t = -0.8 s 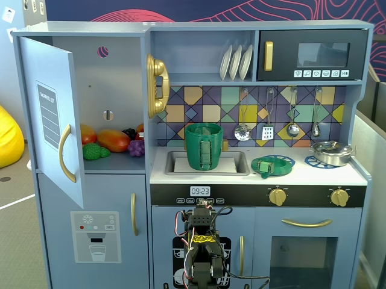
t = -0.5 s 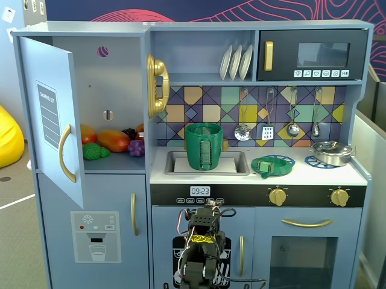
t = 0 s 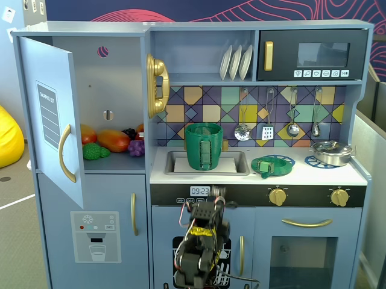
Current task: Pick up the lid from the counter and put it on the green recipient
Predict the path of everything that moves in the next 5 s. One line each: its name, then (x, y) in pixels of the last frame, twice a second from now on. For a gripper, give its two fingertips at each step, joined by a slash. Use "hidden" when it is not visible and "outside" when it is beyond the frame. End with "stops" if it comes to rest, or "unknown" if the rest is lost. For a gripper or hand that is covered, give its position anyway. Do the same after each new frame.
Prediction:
green plastic lid: (271, 167) (271, 167) (271, 167) (271, 167) (272, 167) (272, 163) (266, 143) (244, 118) (218, 118) (207, 124) (203, 126)
black robot gripper: (223, 203)/(224, 212) (242, 176)/(247, 187) (253, 165)/(260, 178) (260, 165)/(265, 178) (265, 165)/(270, 177) (267, 161)/(269, 171) (262, 143)/(264, 152) (241, 120)/(242, 129) (218, 120)/(219, 129) (209, 124)/(209, 133) (205, 125)/(205, 134)

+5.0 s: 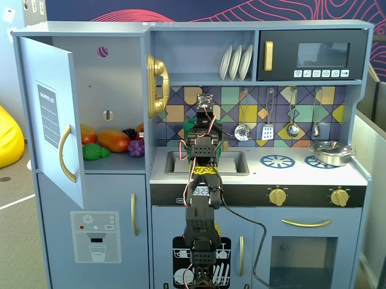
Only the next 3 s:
black robot gripper: (205, 125)/(205, 134) (206, 126)/(206, 135) (207, 125)/(207, 141) (207, 154)/(207, 168) (206, 184)/(206, 195) (205, 203)/(205, 212) (205, 210)/(205, 216)

